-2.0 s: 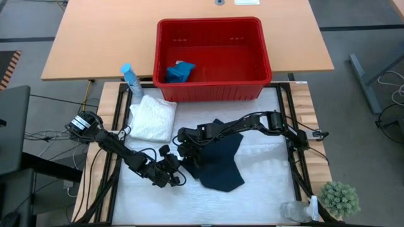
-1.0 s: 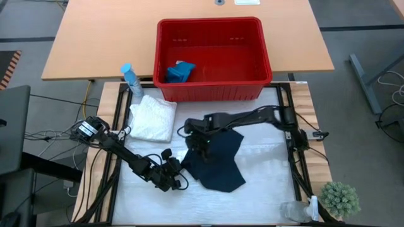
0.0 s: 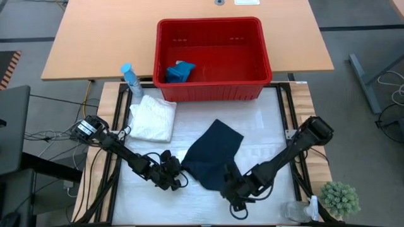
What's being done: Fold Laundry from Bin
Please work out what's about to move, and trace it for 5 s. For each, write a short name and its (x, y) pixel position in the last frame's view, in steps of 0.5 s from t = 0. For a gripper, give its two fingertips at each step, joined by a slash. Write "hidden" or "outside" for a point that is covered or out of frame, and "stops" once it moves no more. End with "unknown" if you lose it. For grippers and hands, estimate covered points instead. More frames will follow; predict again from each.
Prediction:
robot's left gripper: (183, 169)/(183, 169) (183, 169)/(183, 169) (183, 170)/(183, 170) (184, 170)/(184, 170) (183, 170)/(183, 170) (183, 170)/(183, 170) (183, 170)/(183, 170) (183, 170)/(183, 170) (183, 171)/(183, 171) (183, 171)/(183, 171) (185, 180)/(185, 180)
robot's right gripper: (223, 194)/(221, 184) (222, 193)/(220, 183) (222, 191)/(221, 182) (223, 186)/(223, 186) (220, 175)/(220, 175) (218, 195)/(216, 185) (221, 189)/(221, 184) (223, 180)/(223, 180) (220, 151)/(220, 151) (220, 132)/(220, 132) (218, 127)/(218, 127)

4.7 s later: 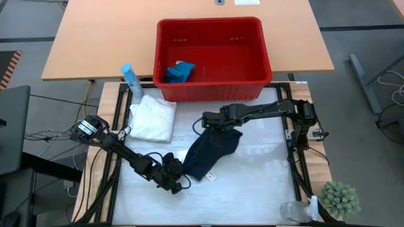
robot's left gripper: (184, 173)/(184, 173) (183, 175)/(183, 175) (194, 161)/(194, 161) (195, 157)/(195, 157) (192, 158)/(192, 158) stops
robot's right gripper: (218, 128)/(218, 128) (217, 129)/(217, 129) (216, 128)/(216, 128) (216, 127)/(217, 125) (216, 135)/(215, 128) (213, 132)/(213, 126) (212, 133)/(212, 127) (214, 134)/(214, 130) (218, 130)/(218, 129) (212, 120)/(212, 119) (207, 121)/(208, 118)

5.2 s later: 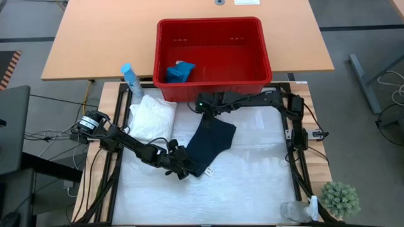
robot's left gripper: (190, 158)/(190, 158) (190, 160)/(190, 160) (194, 164)/(194, 164) (196, 139)/(196, 139) (196, 129)/(197, 131) (199, 126)/(201, 129) (199, 129)/(200, 130) (199, 131)/(200, 131) (197, 132)/(198, 134) (197, 134)/(197, 134) (193, 135)/(193, 135)
robot's right gripper: (204, 116)/(205, 110) (206, 149)/(205, 143) (228, 190)/(225, 182) (229, 203)/(228, 194) (228, 207)/(229, 198) stops

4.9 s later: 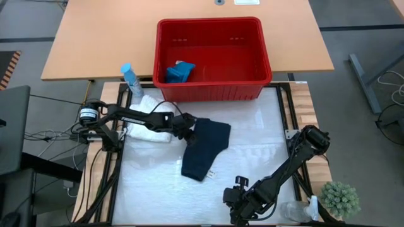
robot's left gripper: (195, 134)/(195, 134) (191, 139)/(192, 140) (189, 127)/(191, 130) (197, 124)/(197, 124) (195, 127)/(195, 127) (195, 129)/(195, 129) (195, 129)/(195, 129) (195, 128)/(195, 128) (195, 126)/(195, 126) (195, 140)/(195, 140) (195, 150)/(195, 150)
robot's right gripper: (229, 208)/(231, 199) (230, 207)/(231, 198) (230, 208)/(231, 199) (230, 210)/(233, 201) (223, 197)/(224, 188) (212, 170)/(209, 163) (210, 174)/(204, 166) (209, 175)/(204, 167) (208, 170)/(208, 170) stops

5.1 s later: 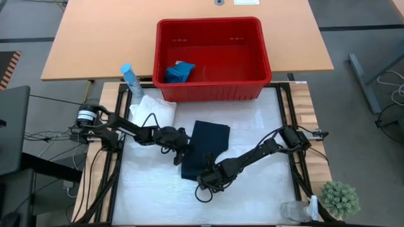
dark navy underwear: (204, 148) (206, 151) (206, 150) (206, 147) (205, 140) (207, 129) (212, 120) (216, 116) stops
robot's left gripper: (195, 150)/(195, 150) (193, 153)/(193, 153) (192, 155)/(192, 155) (191, 157)/(191, 157) (190, 162)/(190, 162) stops
robot's right gripper: (209, 172)/(208, 172) (208, 177)/(208, 177) (208, 166)/(208, 166) (213, 157)/(213, 156) (217, 147)/(217, 146) (212, 137)/(212, 137) (216, 120)/(216, 120) (221, 118)/(223, 117) (223, 118)/(228, 114) (222, 121)/(224, 114) (215, 135)/(212, 128)

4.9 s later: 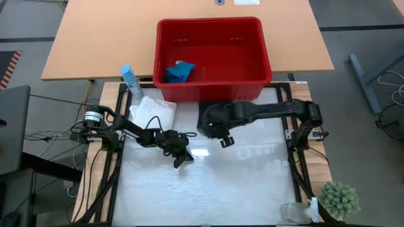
robot's left gripper: (192, 162)/(192, 162) (192, 161)/(192, 161) (193, 159)/(193, 159) (193, 158)/(193, 158) (193, 157)/(193, 157) (193, 157)/(193, 157) (194, 156)/(194, 156) stops
robot's right gripper: (214, 132)/(212, 125) (215, 130)/(211, 124) (216, 125)/(212, 120) (216, 125)/(213, 122) (217, 122)/(217, 121) (220, 111)/(220, 109) (220, 110)/(220, 108) (218, 109)/(219, 105) (219, 106)/(221, 98) (217, 127)/(215, 119) (217, 120)/(217, 111)

